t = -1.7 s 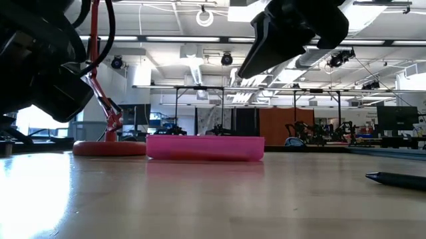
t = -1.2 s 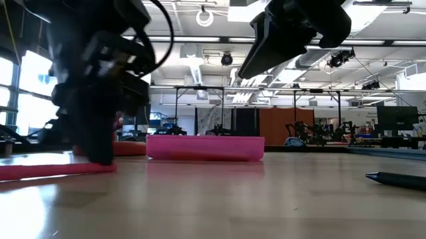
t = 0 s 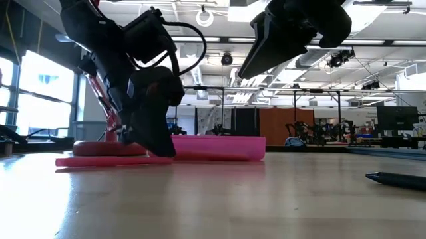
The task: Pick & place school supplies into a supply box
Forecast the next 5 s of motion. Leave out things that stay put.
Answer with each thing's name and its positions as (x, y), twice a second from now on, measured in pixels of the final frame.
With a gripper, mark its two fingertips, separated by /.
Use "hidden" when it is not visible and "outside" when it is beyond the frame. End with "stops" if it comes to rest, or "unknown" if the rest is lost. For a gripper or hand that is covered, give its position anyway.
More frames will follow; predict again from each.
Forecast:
pink pen: (114, 161) (119, 161) (122, 161) stops
robot's left gripper: (170, 161)/(173, 157) (165, 154)/(171, 137) (174, 72)/(168, 58) (133, 98)/(127, 96) (144, 95)/(127, 86) (156, 149)/(139, 147) (167, 181)/(154, 182) (188, 168)/(178, 165) (186, 189)/(174, 190) (169, 196)/(155, 196) (176, 190)/(166, 191)

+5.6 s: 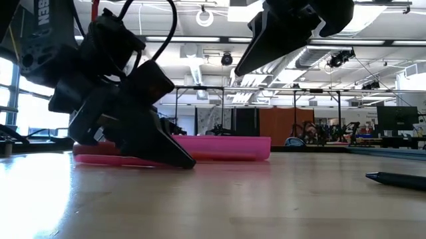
pink pen: (125, 161) (90, 164) (55, 167) (48, 167) (48, 167) (46, 168) (94, 135) (194, 84) (199, 128) hidden hidden
robot's left gripper: (176, 198)/(175, 199) (223, 127)/(222, 126) (234, 112)/(234, 112) (149, 33)/(148, 32) outside stops
robot's right gripper: (240, 73)/(238, 72) (240, 73)/(238, 73) (249, 70)/(246, 69) (220, 47)/(219, 52) (96, 96)/(104, 98) (50, 182)/(62, 178) (88, 113)/(89, 113) (222, 81)/(222, 80) (211, 133)/(211, 132) (200, 108)/(202, 104) (331, 79)/(323, 83)

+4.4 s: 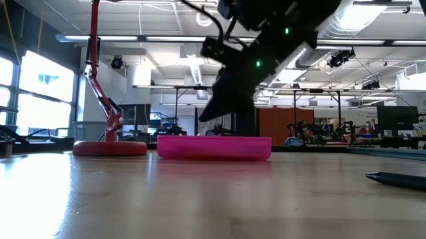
orange pencil: hidden hidden hidden hidden hidden hidden (278, 104) (225, 105) (222, 122) hidden hidden
black pen: (403, 181) (403, 181) (403, 181) (403, 181) (403, 181) (406, 182) (413, 187) stops
robot's right gripper: (201, 120)/(203, 116) (278, 77)/(275, 80) outside outside outside outside (269, 99)/(269, 99) (218, 102)/(218, 102) (215, 117)/(216, 116) (206, 74)/(207, 73) (330, 59)/(305, 63)

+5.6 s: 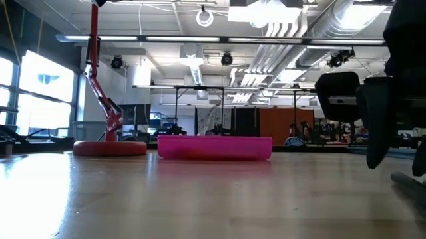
black pen: (413, 187) (409, 187) (356, 199) (269, 119) (213, 101) hidden hidden hidden hidden hidden hidden
green pen: hidden hidden hidden hidden hidden hidden hidden hidden hidden (305, 151) (222, 102)
robot's right gripper: (411, 171)/(377, 163) (404, 215)/(371, 203) outside/(378, 236) (294, 123)/(293, 123) (228, 99)/(228, 99) (229, 132)/(229, 131) (238, 81)/(233, 81) outside outside (253, 116)/(253, 115) (216, 113)/(216, 113)

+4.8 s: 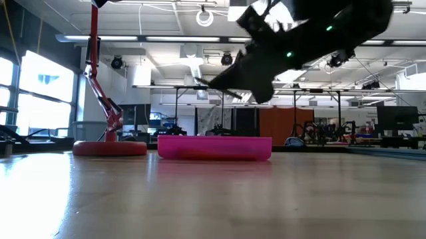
green pen: (218, 88) (227, 123) hidden hidden hidden hidden hidden hidden hidden hidden hidden
pink plastic supply box: (215, 148) (215, 148) (215, 148) (222, 149) (233, 152) stops
robot's left gripper: outside (137, 5)/(137, 3) (149, 28)/(148, 28) (149, 29)/(149, 28) (148, 33)/(148, 32) (138, 82)/(139, 82) (122, 108)/(123, 108) (132, 138)/(134, 138) (147, 139)/(149, 139) (159, 134)/(161, 133) (162, 132)/(163, 131)
robot's right gripper: (211, 84)/(211, 84) (220, 124)/(221, 124) (224, 136)/(226, 136) (236, 152)/(236, 152) (261, 154)/(261, 154) (249, 83)/(249, 83) (254, 105)/(254, 105) (272, 108)/(272, 108) (284, 148)/(284, 148) (277, 154)/(277, 154) (257, 160)/(257, 160)

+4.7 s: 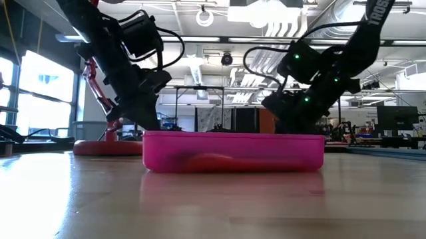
pink plastic supply box: (233, 152) (232, 152) (231, 152) (220, 146) (209, 145) (197, 151) (185, 153) (166, 153) (162, 153) stops
robot's left gripper: (159, 134)/(160, 134) (177, 110)/(178, 108) (161, 96)/(160, 94) (151, 138)/(150, 136) (136, 147)/(134, 146) (123, 121)/(121, 121) (103, 121)/(100, 120) (95, 114)/(92, 113) (75, 54)/(67, 49) (29, 154)/(18, 152) (52, 158)/(44, 157)
robot's right gripper: (268, 163)/(268, 163) (256, 159)/(256, 159) (248, 153)/(248, 153) (232, 132)/(232, 132) (230, 130)/(230, 130) (239, 143)/(239, 143) (257, 156)/(257, 156) (270, 150)/(270, 150) (258, 155)/(258, 155) (239, 161)/(239, 161) (215, 160)/(215, 160)

